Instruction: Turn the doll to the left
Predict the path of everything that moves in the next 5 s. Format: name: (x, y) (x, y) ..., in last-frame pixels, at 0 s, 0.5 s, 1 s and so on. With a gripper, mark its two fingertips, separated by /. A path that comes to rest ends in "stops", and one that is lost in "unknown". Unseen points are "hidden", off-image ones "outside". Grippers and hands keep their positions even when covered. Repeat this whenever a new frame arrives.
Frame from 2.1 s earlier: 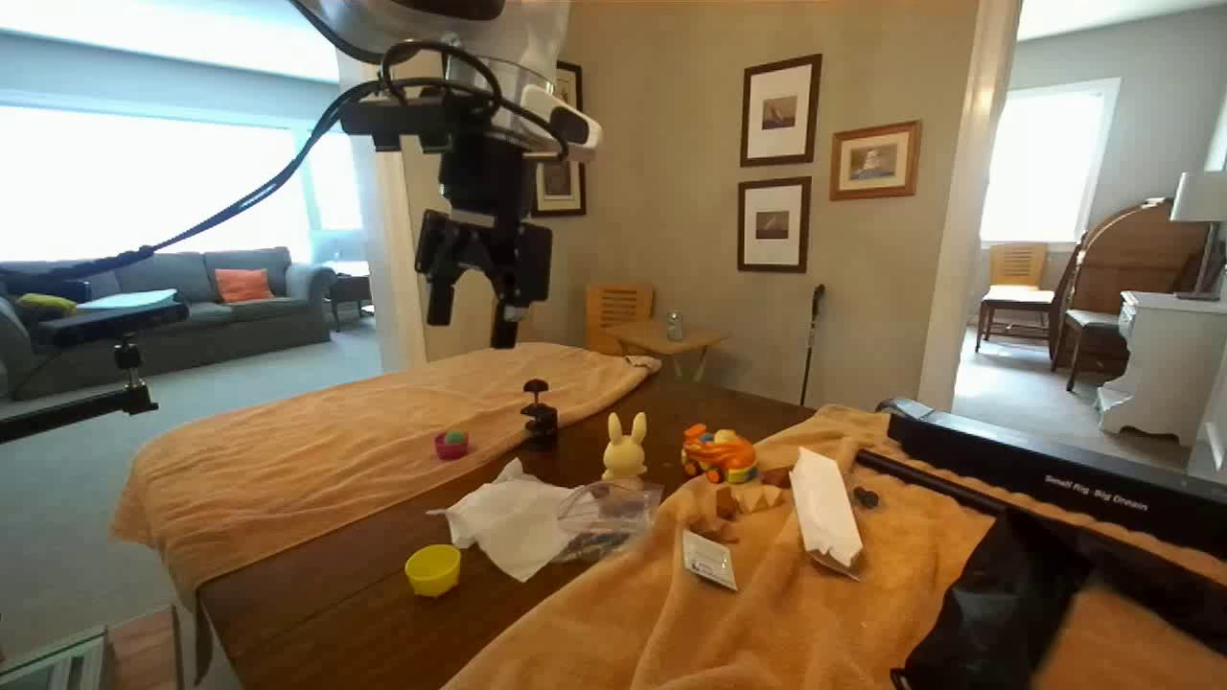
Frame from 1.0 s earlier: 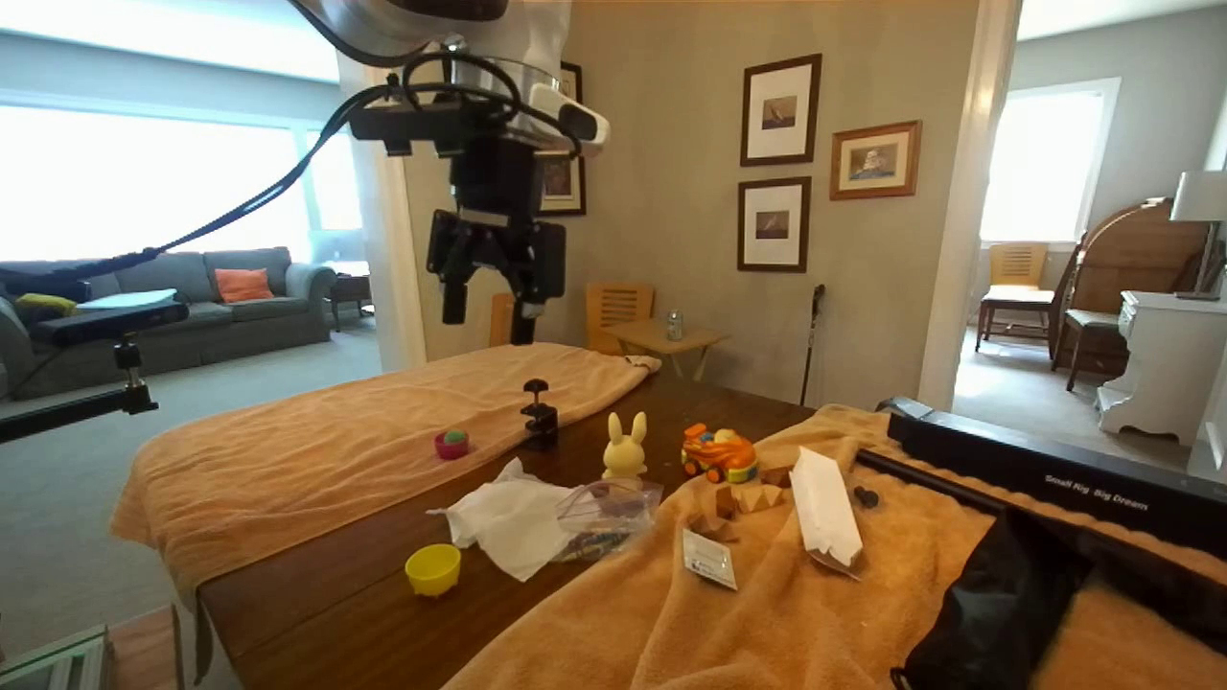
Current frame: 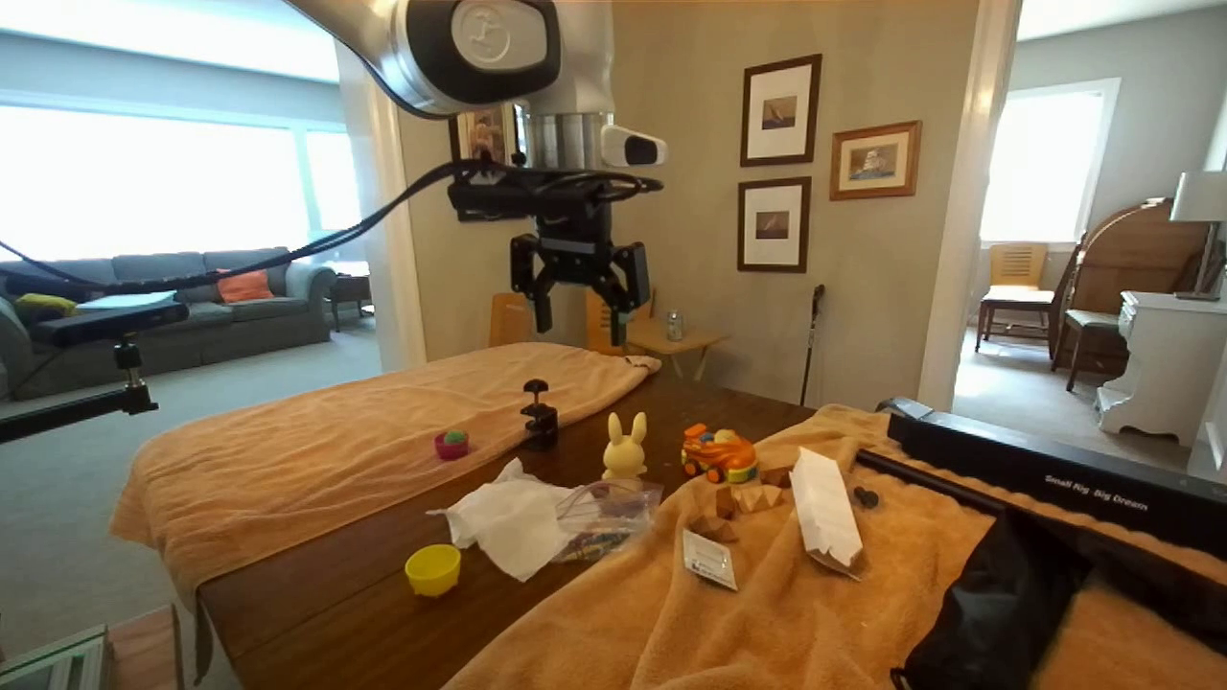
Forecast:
gripper: (618, 344)/(550, 332) (631, 336)/(561, 329) (651, 347)/(587, 344) (666, 367)/(610, 360) (667, 372)/(613, 363) (670, 412)/(627, 395) (655, 416)/(626, 394) (645, 440)/(627, 415) (650, 437)/(640, 410) (651, 439)/(641, 411) (649, 454)/(650, 424)

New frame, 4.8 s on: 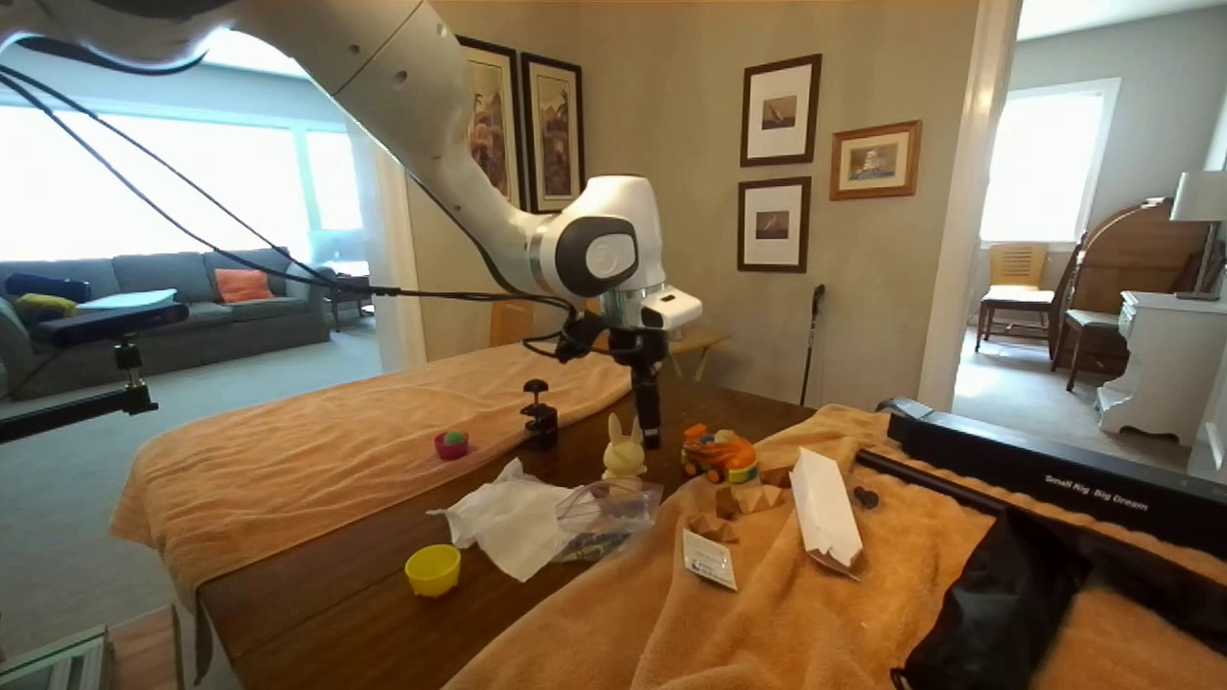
cream rabbit doll: (623, 456) (623, 456) (623, 456) (623, 456) (623, 456) (622, 455) (617, 452) (607, 454) (596, 455) (585, 457) (565, 462)
gripper: (653, 447)/(649, 418) (638, 458)/(642, 429) (628, 460)/(637, 431) (624, 467)/(637, 439) (620, 470)/(635, 442) (621, 475)/(631, 457) (617, 468)/(622, 457) (602, 463)/(599, 454) (605, 464)/(595, 457) (595, 456)/(581, 451) (572, 461)/(554, 457)

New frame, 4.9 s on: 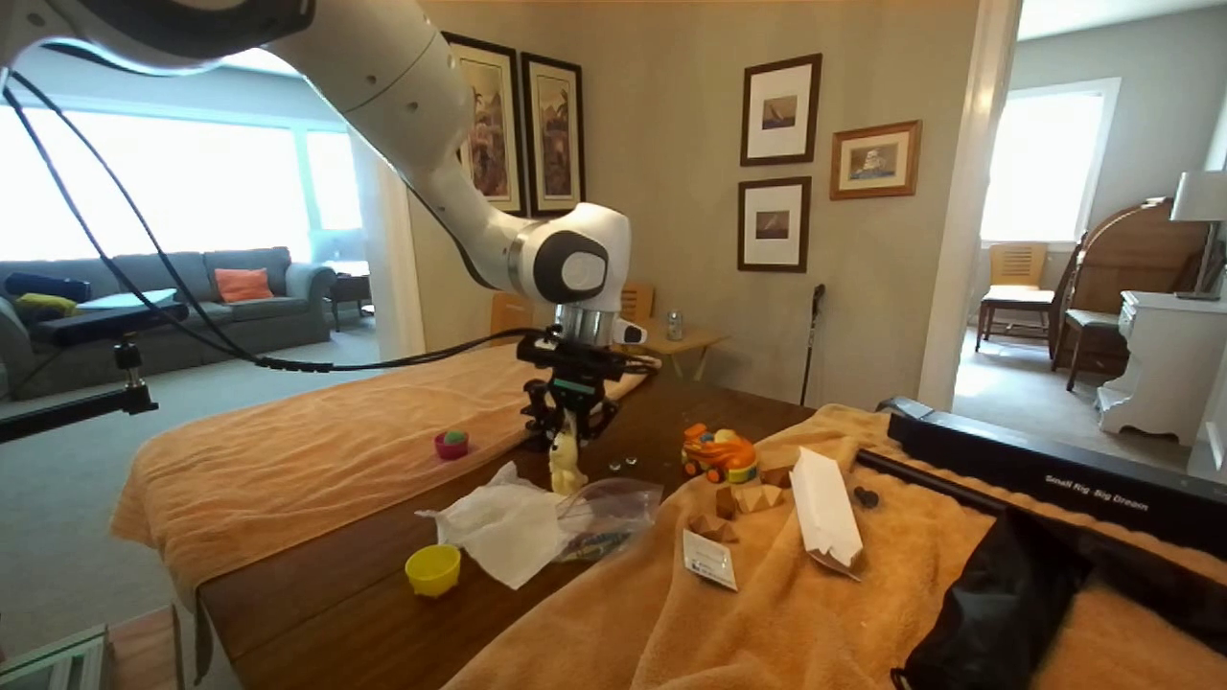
gripper: (575, 460)/(558, 456) (565, 466)/(546, 463) (585, 457)/(567, 457) (596, 450)/(578, 451) (590, 455)/(572, 455) (587, 461)/(569, 461) (591, 461)/(569, 462) (607, 455)/(556, 457) (612, 449)/(555, 452) (604, 400)/(549, 400) (600, 341)/(551, 345)

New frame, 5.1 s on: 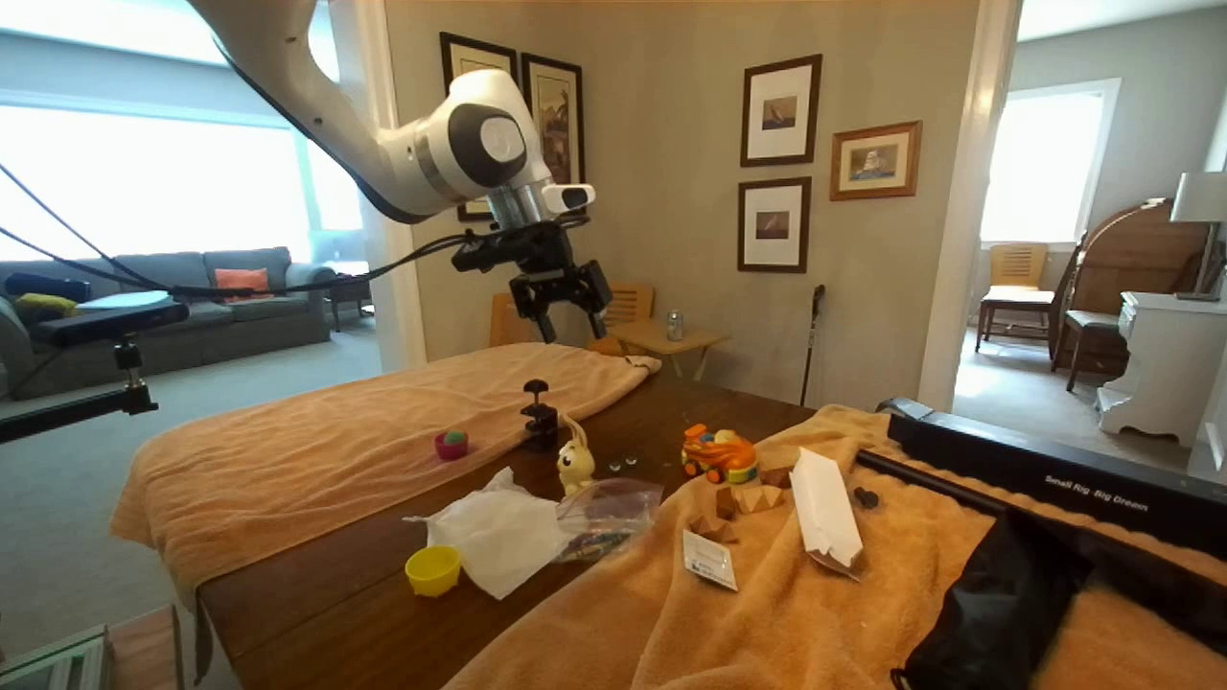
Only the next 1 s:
gripper: (601, 336)/(555, 340) (566, 356)/(534, 359) (529, 367)/(507, 356)

